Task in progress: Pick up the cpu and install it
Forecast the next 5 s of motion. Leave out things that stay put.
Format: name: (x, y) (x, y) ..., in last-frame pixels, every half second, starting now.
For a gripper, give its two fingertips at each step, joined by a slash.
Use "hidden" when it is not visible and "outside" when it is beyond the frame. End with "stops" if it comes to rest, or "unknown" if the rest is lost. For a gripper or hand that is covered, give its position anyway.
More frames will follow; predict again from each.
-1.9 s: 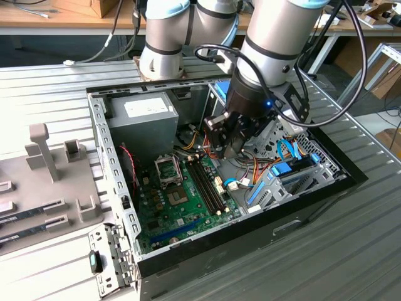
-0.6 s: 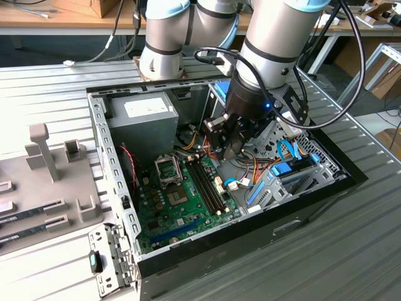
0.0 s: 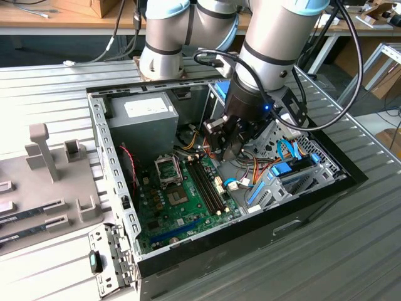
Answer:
square silver CPU: (229, 153) (226, 154) (221, 156) (220, 157) (219, 158) (219, 159) (219, 160) stops
gripper: (234, 152)/(219, 157) (231, 153)/(216, 158) (227, 155)/(211, 160) (226, 156)/(210, 161) (225, 157)/(209, 162) (225, 158)/(209, 162) (224, 159)/(208, 163) stops

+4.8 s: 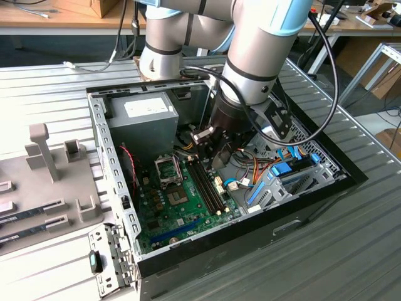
square silver CPU: (217, 162) (217, 164) (217, 165) (216, 166) (216, 167) (215, 168) (215, 170) (214, 171) stops
gripper: (223, 161)/(208, 165) (223, 162)/(207, 166) (222, 162)/(207, 167) (222, 163)/(207, 168) (221, 166)/(206, 171) (220, 167)/(205, 172) (220, 168)/(205, 173) (219, 169)/(204, 174) stops

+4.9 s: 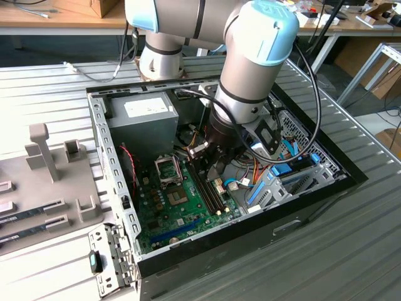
square silver CPU: (213, 173) (213, 174) (213, 174) (212, 175) (212, 176) (211, 177) (211, 178) (211, 178) stops

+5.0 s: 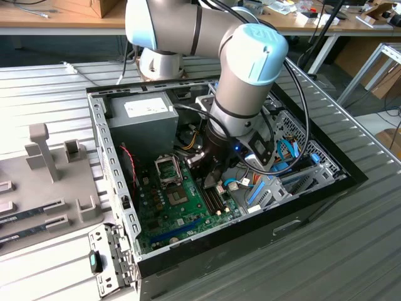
square silver CPU: (210, 181) (210, 181) (210, 181) (210, 181) (210, 181) (209, 181) (207, 181) (205, 181) (203, 181) (201, 181) (200, 182)
gripper: (215, 178)/(201, 183) (215, 179)/(201, 184) (215, 179)/(200, 184) (215, 179)/(200, 184) (215, 179)/(201, 184) (215, 178)/(201, 183) (215, 178)/(200, 183) (211, 179)/(196, 184) (209, 180)/(194, 185) (207, 180)/(192, 186) (205, 181)/(190, 186)

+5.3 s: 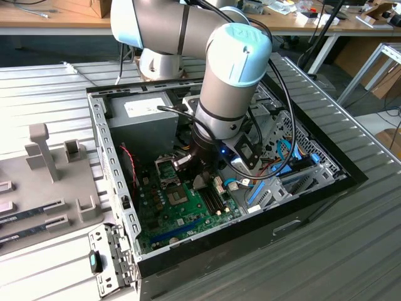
square silver CPU: (199, 182) (199, 182) (196, 183) (192, 184) (180, 187) (179, 189) (176, 191) (177, 193) stops
gripper: (205, 181)/(190, 186) (205, 181)/(190, 186) (205, 181)/(190, 186) (198, 183)/(183, 188) (187, 186)/(171, 192) (185, 188)/(169, 194) (183, 189)/(167, 195) (184, 192)/(168, 197) (185, 193)/(169, 199) stops

